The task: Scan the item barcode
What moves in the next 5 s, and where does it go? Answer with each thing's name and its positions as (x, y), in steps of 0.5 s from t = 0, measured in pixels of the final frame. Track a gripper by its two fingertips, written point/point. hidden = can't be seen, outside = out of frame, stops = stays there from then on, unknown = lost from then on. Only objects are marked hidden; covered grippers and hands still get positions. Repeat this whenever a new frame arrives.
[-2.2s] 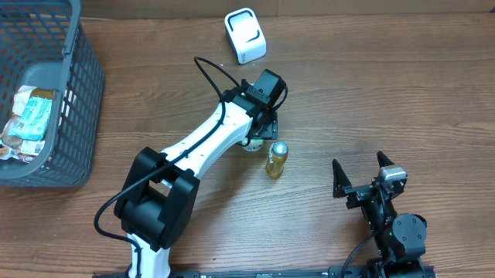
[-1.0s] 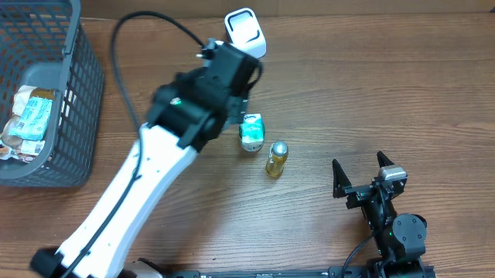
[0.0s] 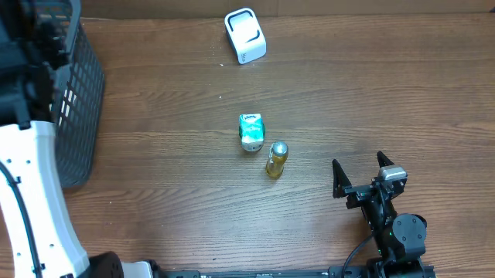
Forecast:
brown and cream snack pouch: hidden hidden hidden hidden (26, 125) (26, 125) (28, 122) (32, 117) (14, 92) (32, 66) (114, 76)
flat teal packet: hidden hidden hidden (32, 118) (32, 118) (32, 118) (33, 115) (34, 109) hidden hidden (105, 65)
robot's left gripper: outside/(36, 41) outside/(8, 84) (0, 111)/(46, 109) (12, 121)/(55, 121) (8, 129)/(50, 125) (18, 135)/(57, 131) (27, 133)/(37, 131) (30, 128)/(37, 127) outside (6, 61)/(15, 56) (122, 91)/(130, 89)

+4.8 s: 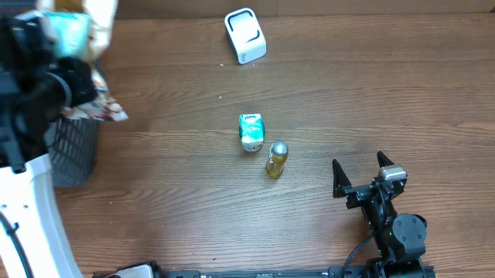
brown and cream snack pouch: (81, 56) (164, 107) (200, 141) (203, 142) (202, 149) stops
flat teal packet: (68, 45) (160, 95) hidden hidden hidden (203, 144) stops
robot's left gripper: (84, 77)/(93, 74) (165, 119)/(172, 117) (193, 150)/(199, 148) (198, 152)/(204, 151) (193, 154)/(213, 149) (194, 139)/(217, 133) (198, 144)/(206, 142) (193, 147)/(211, 145) (180, 113)/(208, 109) (125, 123)/(163, 112) (121, 124)/(159, 112)

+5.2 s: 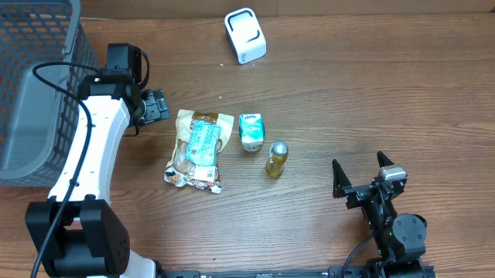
robot's right gripper: (337, 161)/(375, 154) (337, 161)/(375, 154) (337, 161)/(375, 154) (337, 161)/(375, 154) (337, 161)/(375, 154) (337, 161)/(375, 154) (337, 161)/(375, 154) (337, 161)/(375, 154) (332, 164)/(368, 156) (342, 166)/(378, 162) (324, 161)/(357, 159)

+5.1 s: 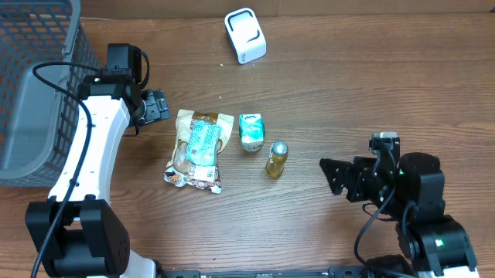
yellow bottle with silver cap: (277, 160) (277, 160) (277, 160) (280, 159) (303, 145) (314, 141) stops
robot's right gripper: (324, 162)/(351, 160) (308, 138)/(335, 143) (268, 151)/(300, 153) (275, 153)/(289, 154) (299, 140)/(310, 140) (312, 134)/(323, 135) (312, 134)/(323, 135) (312, 135)/(323, 135) (308, 135)/(325, 135) (299, 134)/(335, 135) (302, 102)/(333, 104)

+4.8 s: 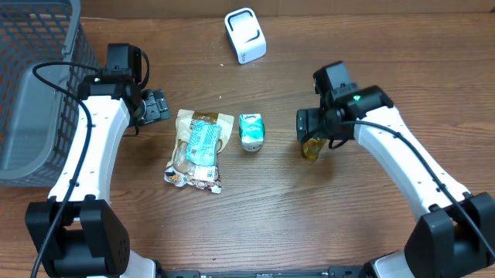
robot's right gripper: (301, 127)/(336, 128) (282, 105)/(297, 105) (243, 131)/(257, 127) (231, 132)/(245, 127) (228, 136)/(244, 129) (226, 130)/(243, 124) (235, 123)/(253, 117) (246, 125)/(267, 119) (247, 128)/(280, 121) stops

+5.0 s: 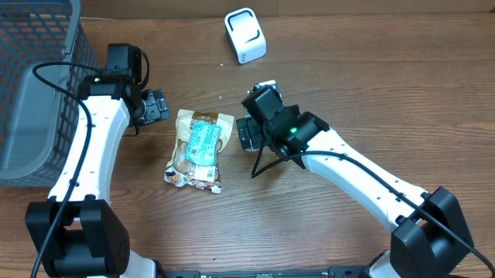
robot's right gripper: (246, 129)/(282, 120) (247, 127)/(280, 120) (248, 128)/(280, 121) (250, 130)/(281, 123) (249, 128)/(280, 121) (249, 126)/(279, 120) (247, 123)/(269, 119) (243, 126)/(260, 123) (246, 128)/(255, 126) (242, 127)/(254, 125) (244, 128)/(258, 124)

